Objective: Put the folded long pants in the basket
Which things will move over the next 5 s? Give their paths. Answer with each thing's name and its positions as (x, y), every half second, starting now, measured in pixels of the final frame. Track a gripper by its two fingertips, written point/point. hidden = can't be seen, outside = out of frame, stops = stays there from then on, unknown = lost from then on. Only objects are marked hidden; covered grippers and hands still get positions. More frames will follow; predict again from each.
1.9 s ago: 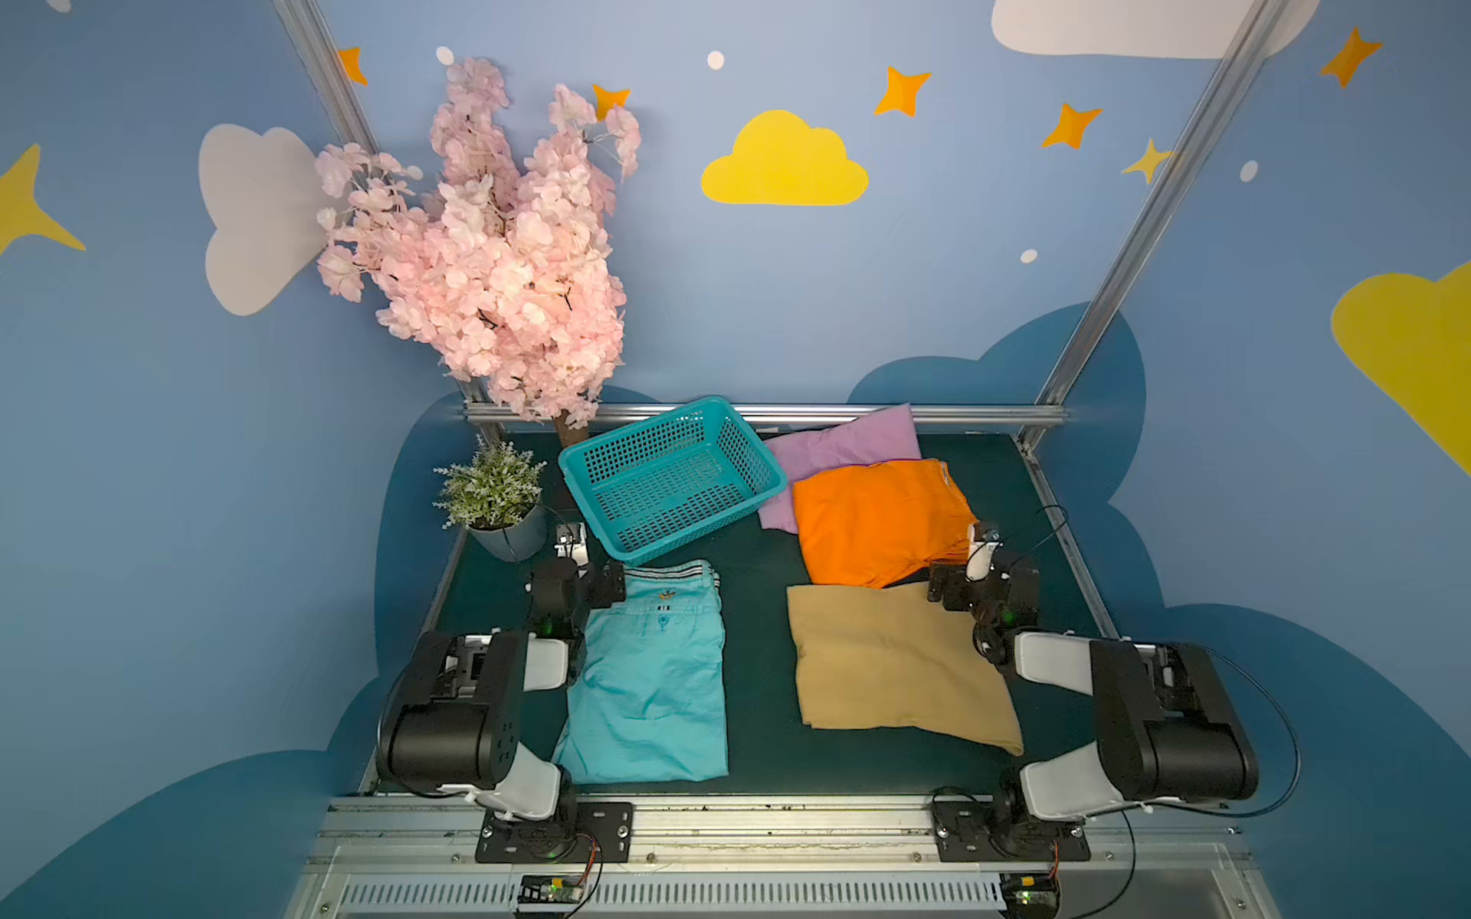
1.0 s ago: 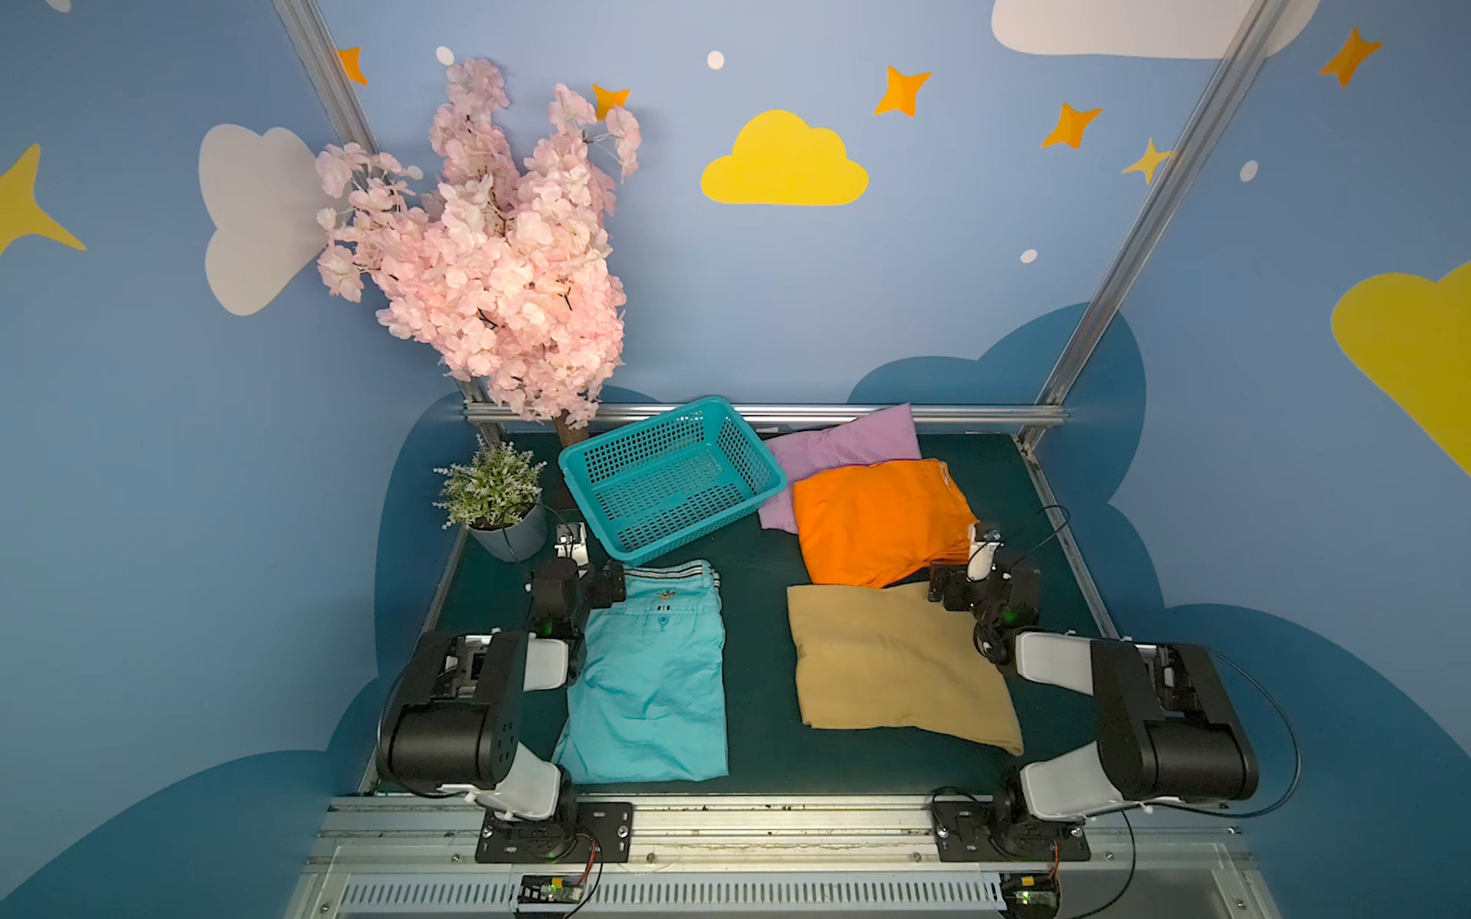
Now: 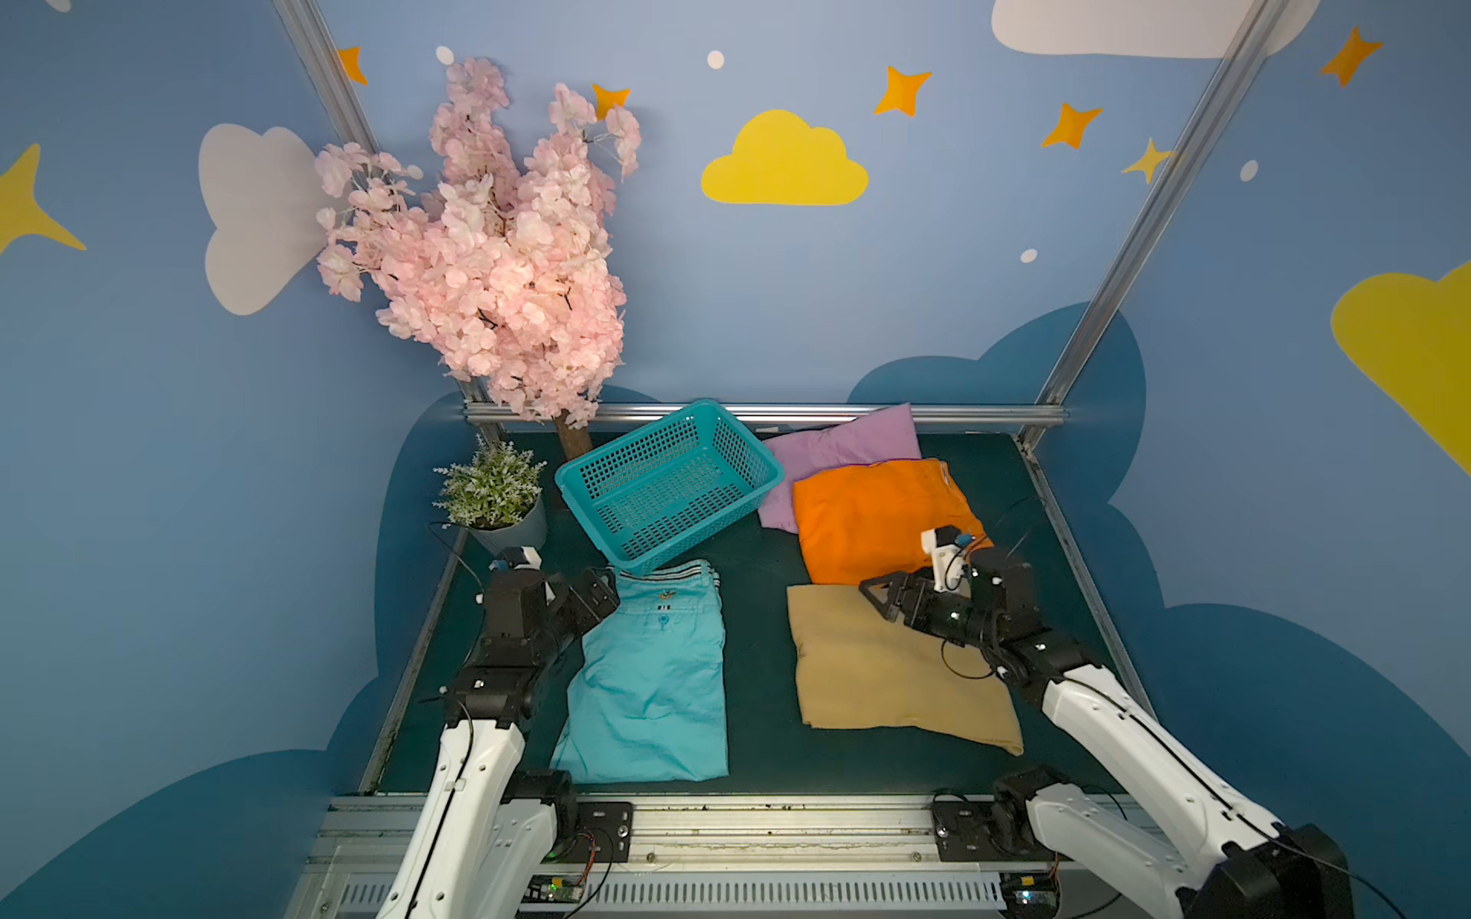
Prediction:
turquoise folded pants: (648, 678) (648, 678) (648, 678) (681, 673) (761, 663) (815, 660) (818, 662) (818, 662) (853, 643) (864, 643) (884, 643)
left gripper: (618, 600)/(604, 572) (628, 600)/(625, 577) (628, 602)/(625, 581) (632, 597)/(628, 585) (672, 605)/(667, 596) (738, 617)/(731, 599) (778, 634)/(769, 607) (780, 639)/(772, 613) (773, 628)/(766, 609) (768, 636)/(763, 620) (766, 639)/(761, 625)
right gripper: (883, 613)/(862, 586) (763, 726)/(763, 696) (699, 737)/(713, 710) (740, 687)/(747, 671) (839, 639)/(834, 625) (916, 667)/(897, 645) (903, 728)/(884, 697) (880, 720)/(869, 698) (921, 659)/(912, 647) (939, 655)/(932, 645) (959, 648)/(955, 641)

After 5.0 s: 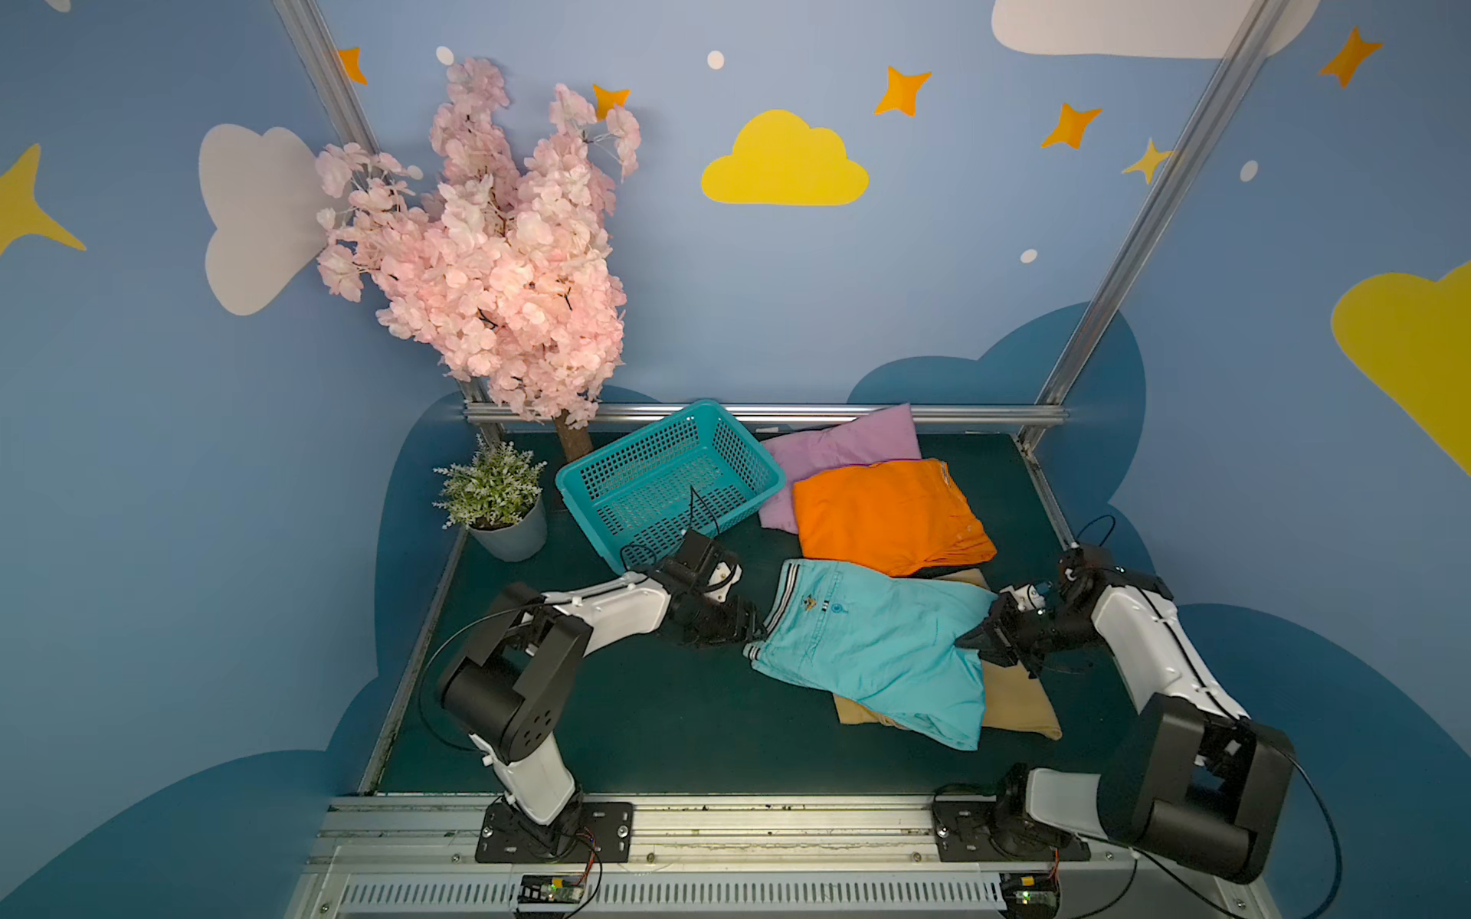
turquoise folded pants: (885, 643) (888, 645) (892, 646) (882, 633) (831, 569) (737, 480) (682, 471) (682, 495) (696, 551) (683, 527) (683, 527)
teal plastic basket: (669, 487) (669, 487) (669, 487) (669, 487) (669, 487) (669, 487) (669, 487) (677, 493) (680, 524) stops
left gripper: (765, 639)/(761, 625) (779, 649)/(774, 637) (788, 657)/(784, 647) (775, 650)/(771, 639) (724, 608)/(722, 596) (659, 551)/(655, 539) (633, 537)/(628, 525) (628, 545)/(623, 534) (621, 581)/(618, 570) (609, 565)/(605, 553) (611, 559)/(606, 548)
right gripper: (961, 648)/(956, 641) (962, 648)/(958, 641) (964, 646)/(960, 639) (957, 630)/(951, 624) (907, 560)/(902, 553) (812, 452)/(807, 445) (748, 437)/(743, 430) (742, 476)/(738, 469) (763, 549)/(758, 542) (745, 511)/(740, 504) (740, 523)/(736, 516)

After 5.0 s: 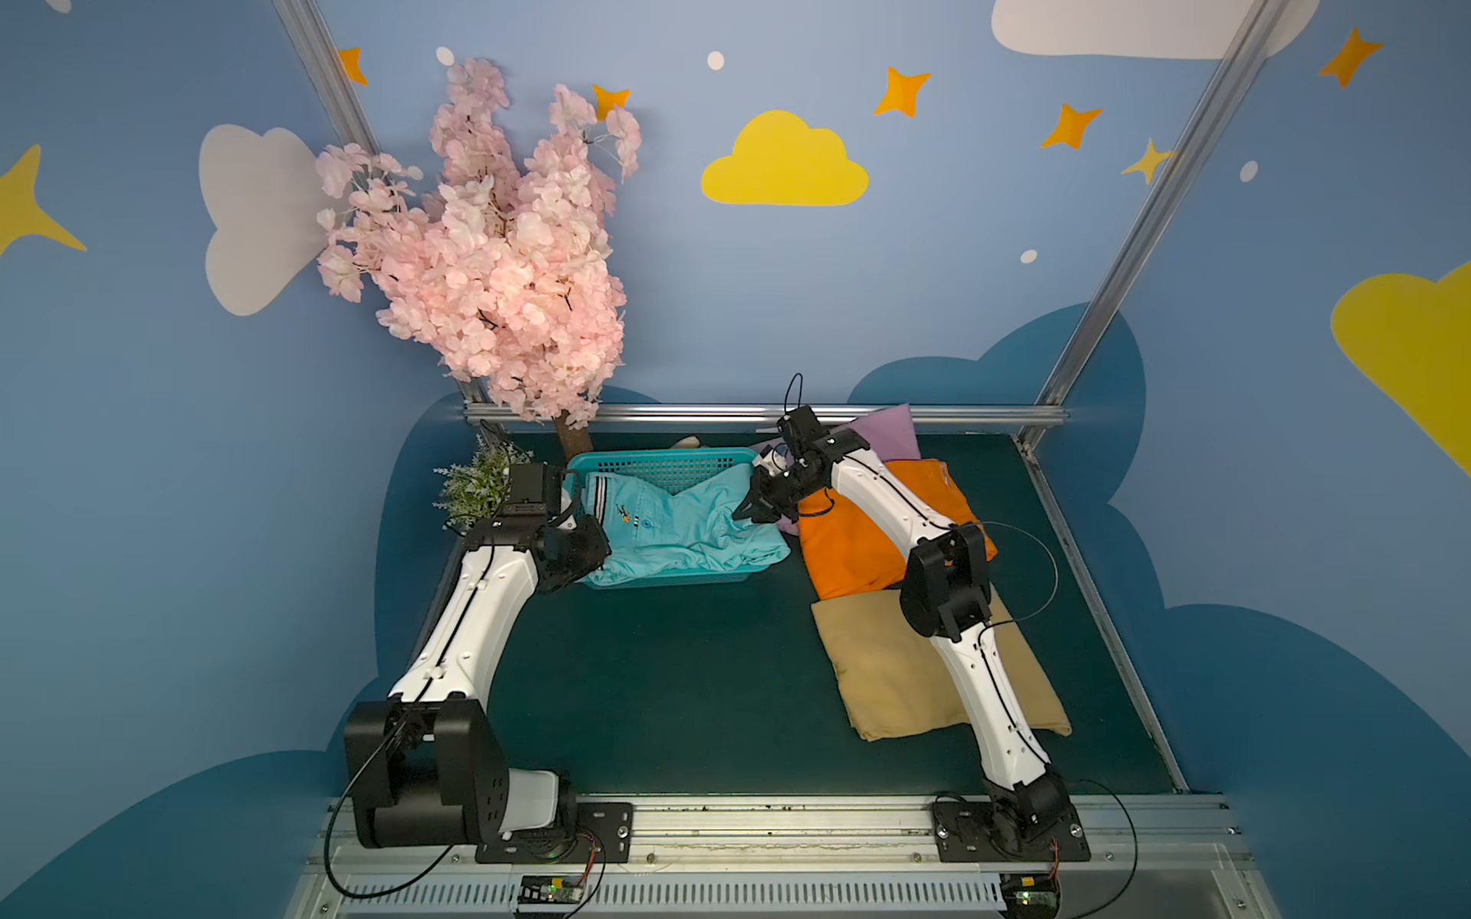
turquoise folded pants: (680, 524) (715, 579) (730, 586) (728, 581) (725, 594) stops
teal plastic basket: (671, 515) (707, 571) (722, 596) stops
left gripper: (609, 556)/(604, 545) (633, 603)/(628, 593) (642, 603)/(638, 594) (635, 594)/(632, 585) (636, 611)/(634, 602) (641, 609)/(641, 592) (658, 585)/(663, 567) (656, 606)/(669, 593) (655, 627)/(671, 615) (652, 630)/(670, 618) (662, 613)/(677, 599)
right gripper: (738, 519)/(733, 512) (774, 571)/(769, 564) (795, 577)/(790, 570) (802, 580)/(797, 573) (800, 597)/(794, 590) (810, 600)/(789, 589) (796, 563)/(778, 552) (800, 575)/(782, 565) (805, 624)/(786, 616) (814, 629)/(798, 619) (820, 618)/(806, 607)

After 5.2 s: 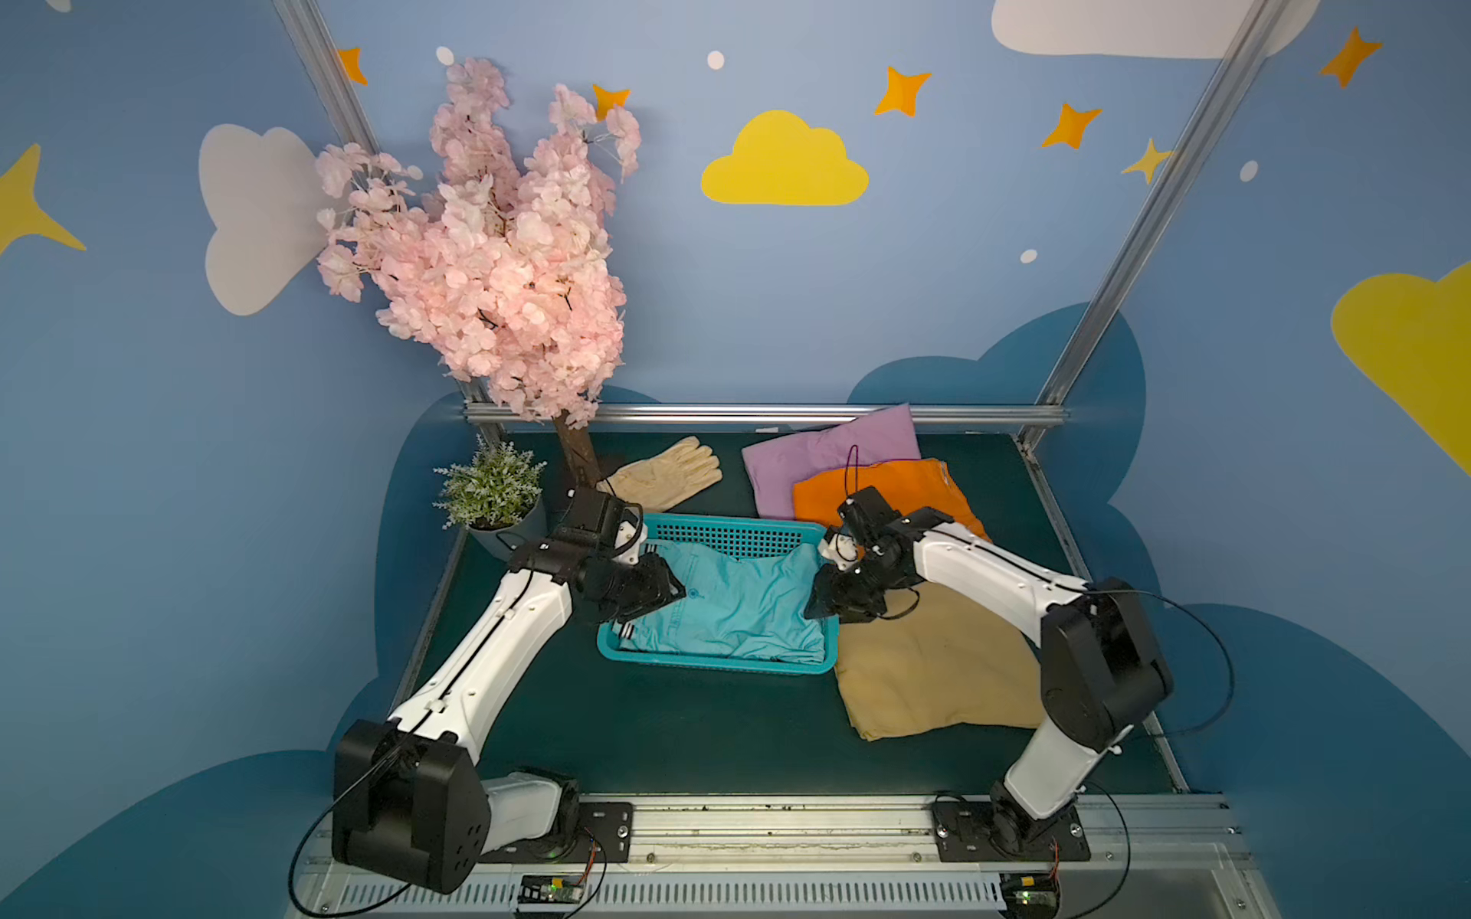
turquoise folded pants: (724, 602) (692, 601) (660, 600) (628, 600) stops
tan folded pants: (935, 657) (935, 657) (935, 657) (935, 657) (930, 658) (919, 660) (890, 661) (855, 659) (842, 651) (791, 621) (740, 591)
teal plastic basket: (722, 593) (690, 592) (657, 591) (625, 590) stops
left gripper: (669, 604)/(683, 588) (719, 628)/(729, 609) (770, 652)/(776, 630) (821, 675)/(823, 650) (838, 682)/(838, 656) (836, 675)/(836, 658) (811, 660)/(812, 648) (777, 643)/(779, 632) (763, 635)/(765, 624) (710, 605)/(712, 594) (658, 575)/(658, 563)
right gripper: (821, 620)/(807, 611) (860, 619)/(847, 604) (900, 617)/(886, 597) (940, 616)/(926, 590) (936, 617)/(922, 591) (933, 619)/(919, 594) (946, 623)/(931, 597) (960, 642)/(941, 617) (932, 661)/(911, 644) (886, 631)/(870, 619) (839, 602)/(830, 594)

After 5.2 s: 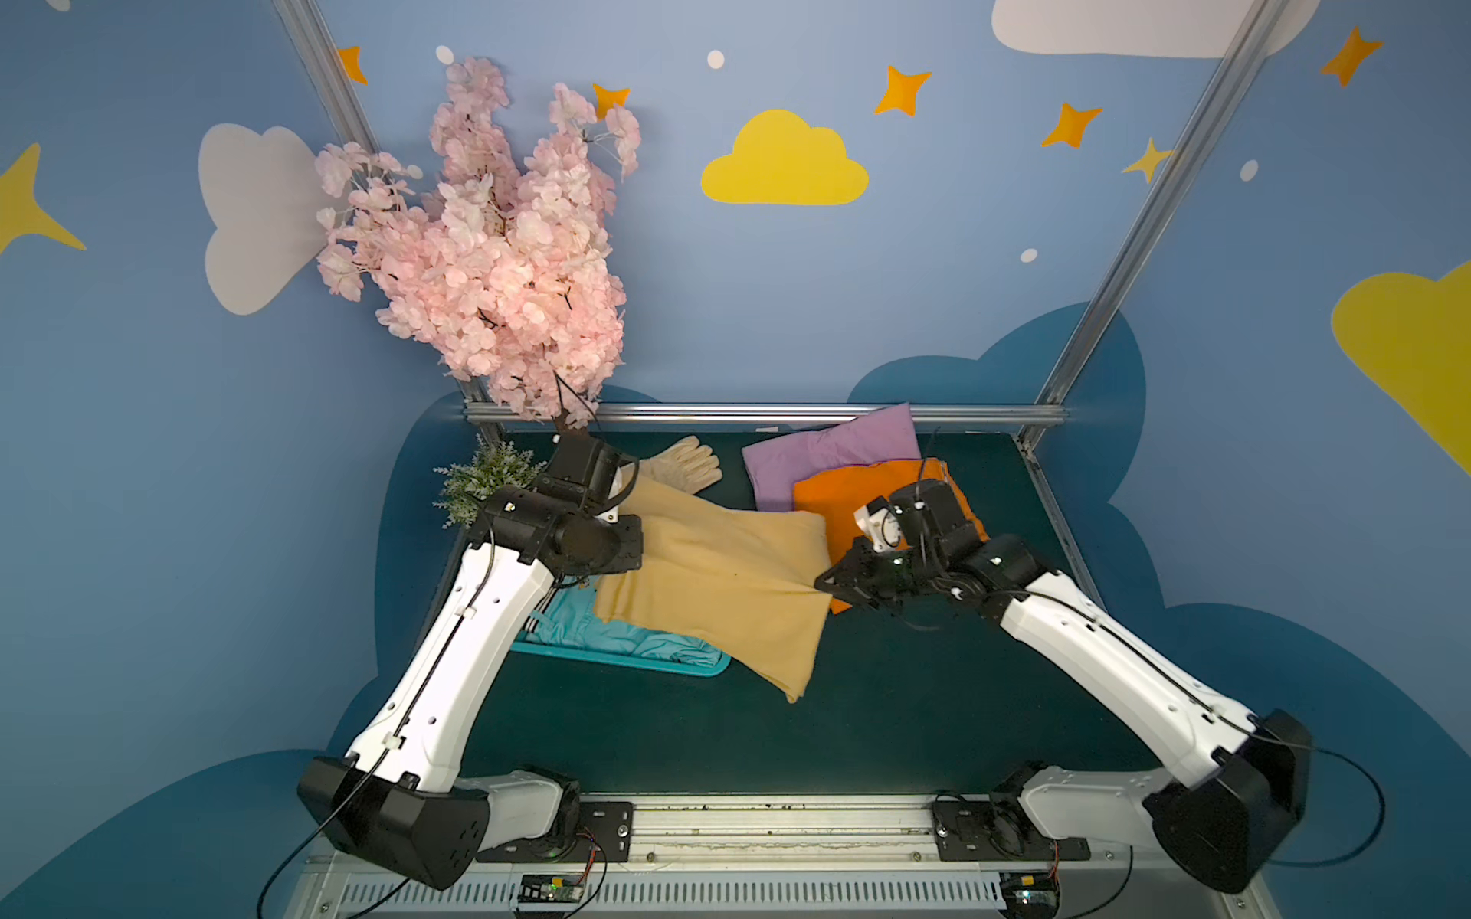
tan folded pants: (719, 579) (641, 584) (626, 591) (630, 593) stops
left gripper: (637, 563)/(637, 551) (571, 558)/(571, 547) (562, 564)/(561, 553) (569, 569)/(568, 554) (565, 566)/(559, 543) (570, 584)/(566, 558) (579, 607)/(577, 579) (570, 616)/(575, 594) stops
right gripper: (821, 590)/(814, 584) (734, 588)/(727, 581) (716, 590)/(709, 583) (721, 598)/(711, 587) (715, 597)/(703, 579) (711, 578)/(700, 563) (710, 558)/(699, 547) (722, 566)/(714, 554) (729, 556)/(722, 543) (740, 577)/(724, 561) (700, 666)/(681, 645)

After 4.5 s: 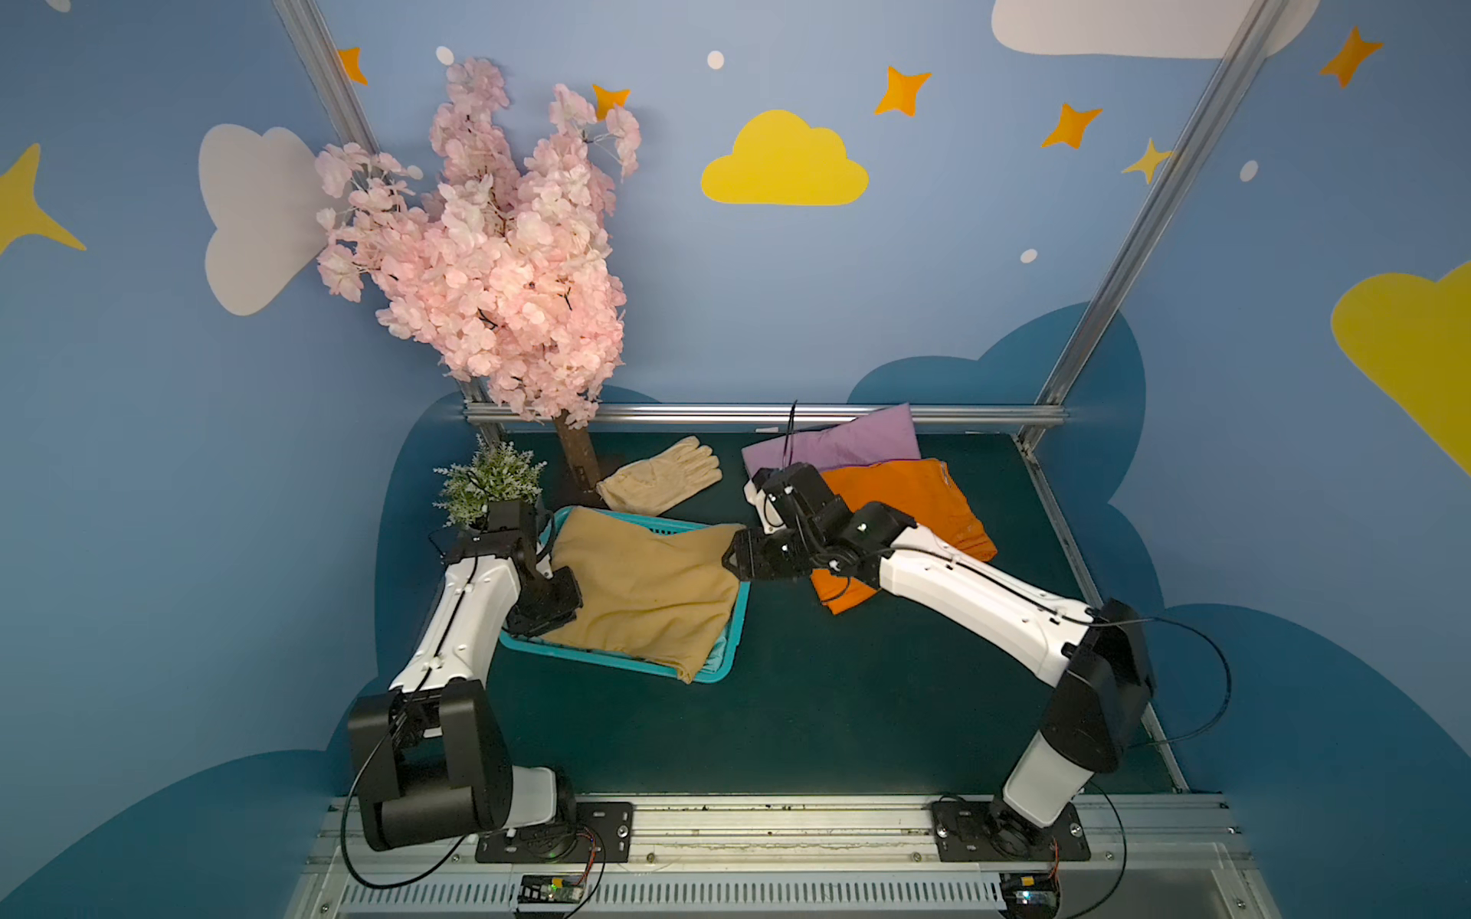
left gripper: (570, 618)/(577, 600) (572, 618)/(579, 600) (572, 618)/(579, 600) (572, 618)/(579, 600) (591, 575)/(599, 555) (582, 570)/(590, 551) (605, 588)/(618, 570) (632, 610)/(651, 590) stops
right gripper: (740, 577)/(724, 561) (700, 666)/(681, 645) (702, 692)/(682, 670) (724, 692)/(706, 671) (730, 683)/(710, 663) (777, 646)/(757, 624) (872, 593)/(845, 566) (935, 566)/(901, 531) (928, 586)/(906, 542) (959, 578)/(950, 532) (965, 558)/(956, 526)

